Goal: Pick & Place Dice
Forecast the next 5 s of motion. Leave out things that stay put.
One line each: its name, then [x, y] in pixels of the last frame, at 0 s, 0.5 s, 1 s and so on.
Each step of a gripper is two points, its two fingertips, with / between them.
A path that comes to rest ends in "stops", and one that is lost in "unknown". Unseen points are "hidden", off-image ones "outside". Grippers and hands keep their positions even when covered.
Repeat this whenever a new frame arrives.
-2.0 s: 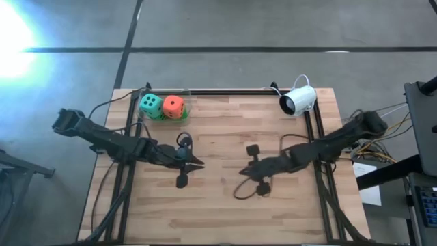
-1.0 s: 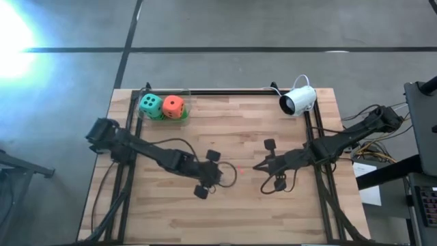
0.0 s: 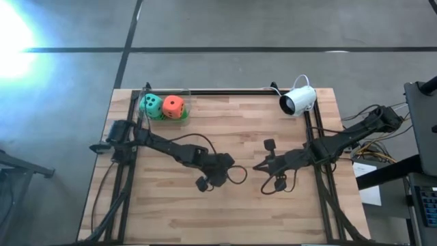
robot's left gripper: [227, 178]/[223, 182] [228, 179]/[224, 182] [226, 178]/[222, 182] [225, 173]/[221, 176] [225, 172]/[221, 176] [225, 171]/[222, 175] [224, 172]/[220, 176] [224, 172]/[221, 175] [224, 172]/[222, 174] [216, 143]/[215, 145] [191, 101]/[192, 103]

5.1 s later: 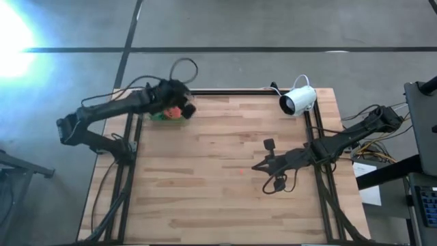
robot's left gripper: [186, 95]/[188, 97] [169, 85]/[172, 87] [166, 86]/[172, 89] [167, 87]/[171, 89] [165, 88]/[171, 91] [167, 91]/[175, 95] [167, 95]/[175, 99] [168, 92]/[176, 96] [170, 92]/[174, 95] [167, 91]/[172, 93] [165, 90]/[171, 93]

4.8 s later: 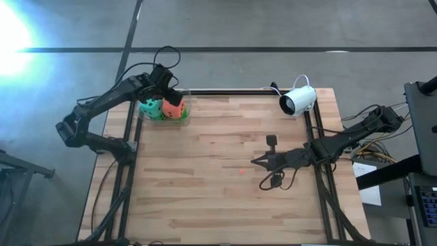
small orange die: [241, 172] [241, 172] [241, 172] [241, 172] [241, 172] [241, 172] [241, 172] hidden hidden [233, 154] [231, 153]
robot's left gripper: [166, 90]/[172, 92] [161, 94]/[167, 97] [159, 95]/[165, 98] [166, 88]/[171, 92] [194, 109]/[197, 116] [209, 134]/[210, 141] stops
robot's right gripper: [252, 162]/[252, 162] [252, 162]/[252, 162] [252, 162]/[252, 162] [252, 162]/[252, 162] [253, 164]/[253, 164] [256, 169]/[256, 168] [248, 170]/[248, 170] [245, 173]/[245, 173] [237, 169]/[237, 169] [233, 162]/[233, 162] [236, 160]/[236, 160]

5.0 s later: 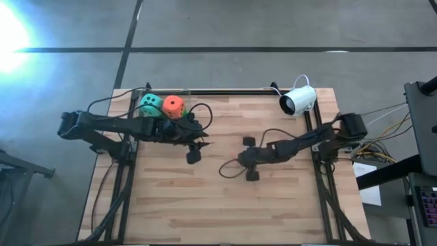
robot's left gripper: [208, 136]/[210, 143] [215, 140]/[216, 147] [225, 144]/[226, 151] [233, 148]/[235, 155] [232, 148]/[233, 154] [231, 147]/[233, 153] [232, 149]/[234, 155] [231, 150]/[233, 155] [231, 152]/[231, 153] [223, 133]/[224, 135] [212, 122]/[213, 124]
robot's right gripper: [236, 160]/[236, 160] [249, 166]/[249, 166] [258, 160]/[258, 160] stops

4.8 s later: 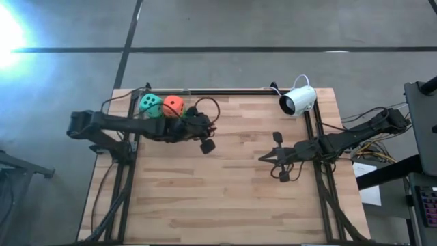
robot's left gripper: [215, 125]/[216, 127] [207, 116]/[208, 118] [188, 96]/[190, 98] [170, 88]/[172, 89] [166, 87]/[170, 88] [165, 86]/[172, 89] [166, 88]/[169, 89] [164, 92]/[172, 95] [165, 94]/[173, 97] [171, 96]/[178, 99] [170, 91]/[177, 94]

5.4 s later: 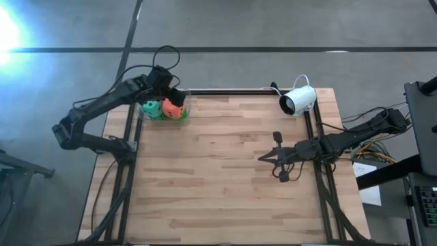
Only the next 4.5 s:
robot's left gripper: [171, 89]/[177, 92] [172, 98]/[176, 100] [171, 105]/[173, 107] [174, 102]/[177, 104] [171, 98]/[174, 101] [173, 97]/[176, 99] [174, 95]/[177, 97] [171, 92]/[174, 94] [171, 88]/[174, 90] [173, 96]/[174, 97]
robot's right gripper: [258, 159]/[258, 159] [258, 160]/[258, 159] [258, 160]/[258, 159] [258, 160]/[258, 160] [258, 159]/[258, 159] [258, 160]/[258, 160] [258, 160]/[258, 160] [258, 160]/[258, 160] [259, 159]/[259, 159] [266, 155]/[266, 155]

